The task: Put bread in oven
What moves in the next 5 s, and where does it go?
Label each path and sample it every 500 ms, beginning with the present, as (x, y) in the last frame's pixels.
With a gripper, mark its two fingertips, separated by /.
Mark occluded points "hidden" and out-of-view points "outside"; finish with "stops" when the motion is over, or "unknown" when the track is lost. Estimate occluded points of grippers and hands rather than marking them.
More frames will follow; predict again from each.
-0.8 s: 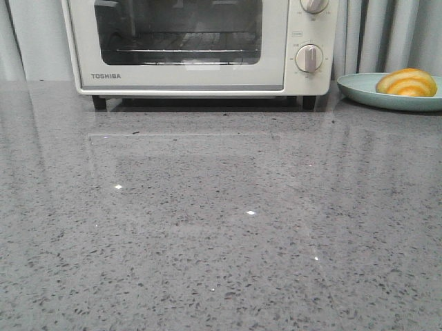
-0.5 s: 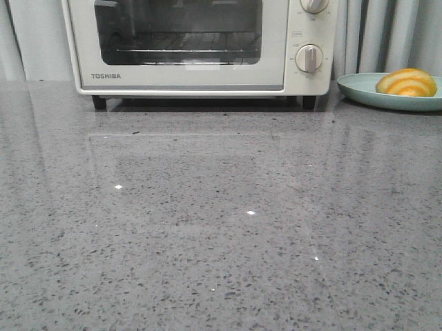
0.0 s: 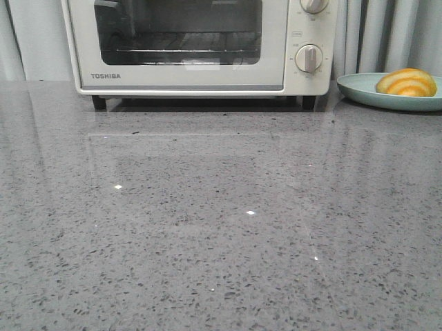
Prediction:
oven door with glass window: (180, 44) (180, 44) (180, 44) (178, 43) (178, 43) (176, 43) (171, 42) (159, 94) (160, 108) (161, 116) (161, 116)
golden croissant: (406, 83) (406, 83) (406, 83) (406, 83) (406, 83) (406, 83) (406, 83) (406, 83) (406, 83) (406, 83) (412, 61)
left gripper: outside outside outside outside outside outside (181, 21)/(185, 10) (175, 114)/(180, 50) outside outside outside
right gripper: outside outside outside outside outside outside outside outside outside (394, 53)/(434, 56) (405, 53)/(435, 51)

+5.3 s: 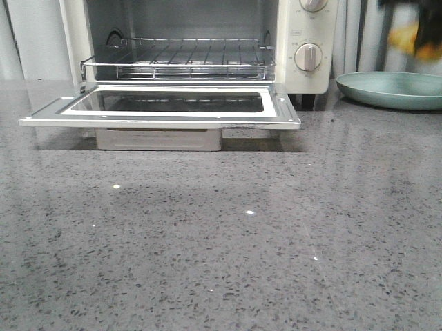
golden croissant: (417, 41) hidden (164, 30) (193, 41) stops
right gripper: (416, 53)/(436, 47) outside (182, 48)/(193, 37) (185, 48)/(240, 35) outside outside outside outside outside outside outside

